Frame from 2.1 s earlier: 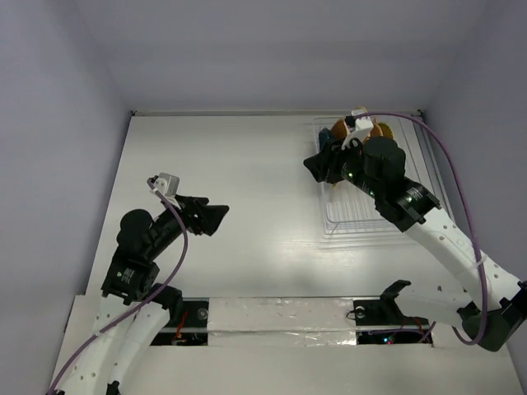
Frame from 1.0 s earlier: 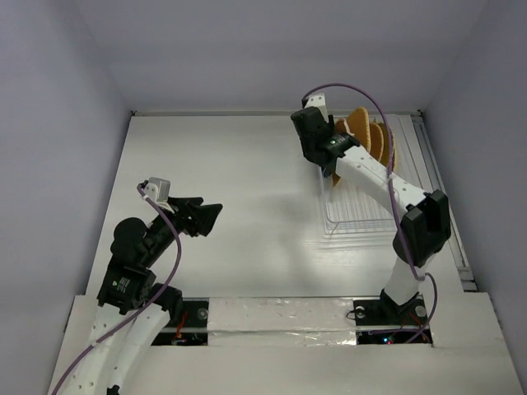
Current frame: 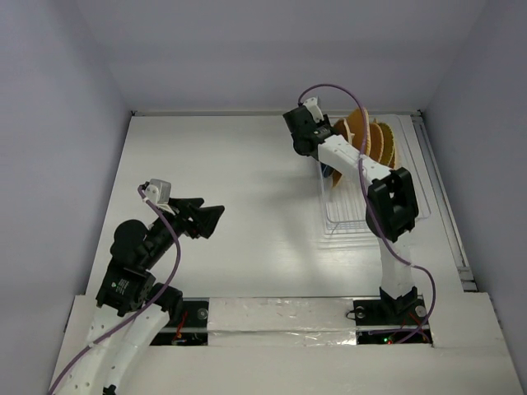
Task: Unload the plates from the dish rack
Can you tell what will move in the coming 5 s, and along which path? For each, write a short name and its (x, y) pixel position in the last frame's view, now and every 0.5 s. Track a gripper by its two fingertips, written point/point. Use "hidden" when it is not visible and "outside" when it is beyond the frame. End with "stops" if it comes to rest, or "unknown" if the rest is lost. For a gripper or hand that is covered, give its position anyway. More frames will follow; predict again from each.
dark blue leaf-shaped plate: (328, 151) (328, 151) (328, 150) (327, 146) (327, 143) (327, 130) (249, 148) (205, 179) (198, 179) stops
left gripper: (225, 207)/(204, 199) (225, 208)/(204, 199) (224, 208)/(204, 200) (224, 208)/(203, 200) (224, 208)/(203, 200) (226, 207)/(205, 200) (212, 202)/(197, 197) (206, 199)/(192, 196) stops
right gripper: (322, 146)/(333, 144) (324, 145)/(332, 143) (325, 143)/(330, 142) (325, 142)/(329, 141) (325, 139)/(329, 138) (326, 128)/(330, 127) (258, 148)/(262, 151) (222, 171)/(224, 175) (215, 175)/(217, 179) (214, 174)/(216, 179) (213, 178)/(217, 184)

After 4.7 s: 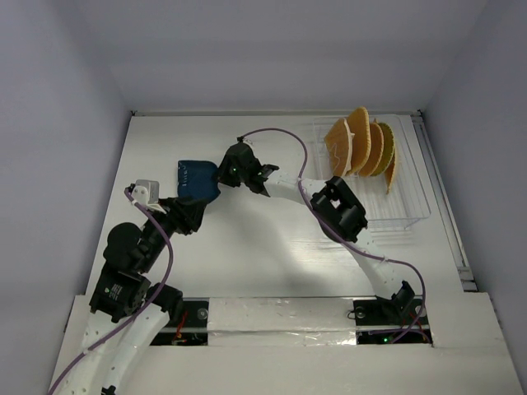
fan-shaped orange wicker plate: (339, 151) (339, 151) (339, 151) (339, 151) (339, 151) (339, 151) (339, 151) (339, 151) (341, 149) (330, 143) (289, 138)
right gripper: (213, 174)/(216, 179) (213, 180)/(218, 187) (206, 182)/(215, 190) (231, 165)/(238, 172) (295, 154)/(309, 157) (327, 148)/(344, 149) (335, 144)/(346, 145) (339, 143)/(345, 143) (339, 140)/(344, 140) (331, 135)/(335, 136) (303, 134)/(306, 137)

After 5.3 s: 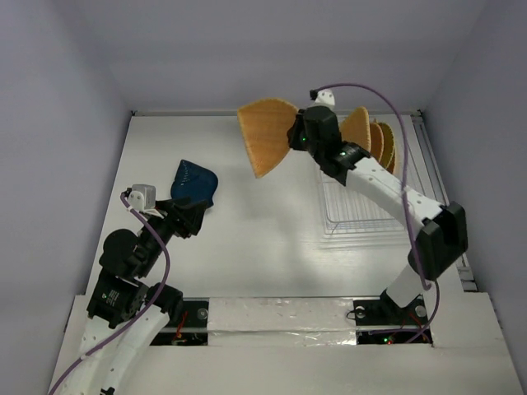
fan-shaped orange wicker plate: (268, 136) (257, 169) (256, 183) (257, 192) stops
square orange wicker plate: (354, 142) (354, 142) (354, 142) (354, 142) (354, 142) (354, 142) (354, 141) (356, 139) (359, 135) (358, 121) (292, 142)
right gripper: (288, 133)/(291, 137) (275, 168)/(278, 172) (271, 183)/(278, 188) (270, 193)/(281, 199) (307, 168)/(318, 175) (352, 148)/(368, 151) (357, 148)/(368, 149) (359, 145)/(364, 146) (363, 139)/(367, 140) (371, 125)/(374, 129) (313, 139)/(316, 143)

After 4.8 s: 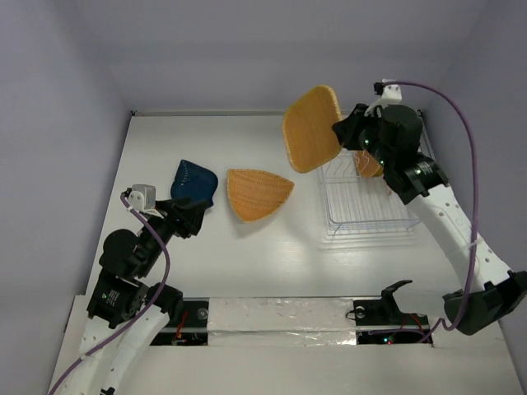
square orange wicker plate: (313, 129) (261, 161) (250, 177) (256, 187) (262, 192) stops
right gripper: (333, 127)/(336, 131) (284, 156)/(287, 160) (273, 172)/(276, 176) (277, 183)/(279, 186) (274, 186)/(290, 196) (271, 180)/(288, 189) (271, 190)/(285, 195) (286, 177)/(294, 183) (356, 149)/(371, 156) (372, 152)/(387, 155) (375, 153)/(383, 154)

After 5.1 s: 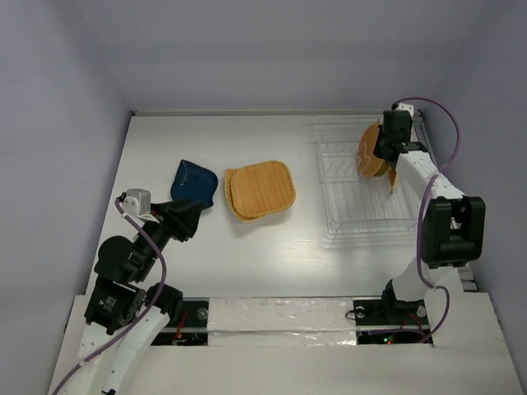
round orange wicker plate: (372, 150) (373, 149) (382, 132) (289, 147) (263, 172) (260, 183) stops
right gripper: (375, 153)/(382, 154) (371, 151)/(376, 152) (377, 143)/(381, 144) (304, 152)/(306, 155) (279, 173)/(281, 176) (273, 180)/(283, 186) (297, 170)/(302, 179) (360, 149)/(374, 156) (381, 147)/(394, 151) (384, 148)/(393, 151) (385, 150)/(389, 151)

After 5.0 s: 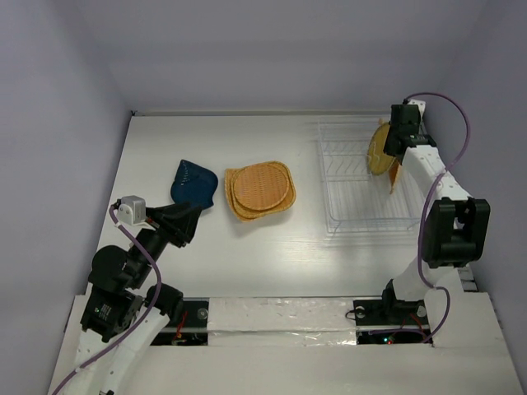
round yellow-green woven plate: (383, 148) (387, 144) (355, 117) (273, 159) (260, 176) (257, 184) stops
right gripper: (385, 150)/(390, 151) (382, 145)/(387, 146) (370, 128)/(373, 132) (294, 160)/(297, 163) (280, 176)/(283, 178) (283, 177)/(293, 184) (332, 156)/(335, 167) (376, 157)/(394, 164) (383, 151)/(399, 154) (386, 147)/(396, 149) (389, 146)/(394, 146)

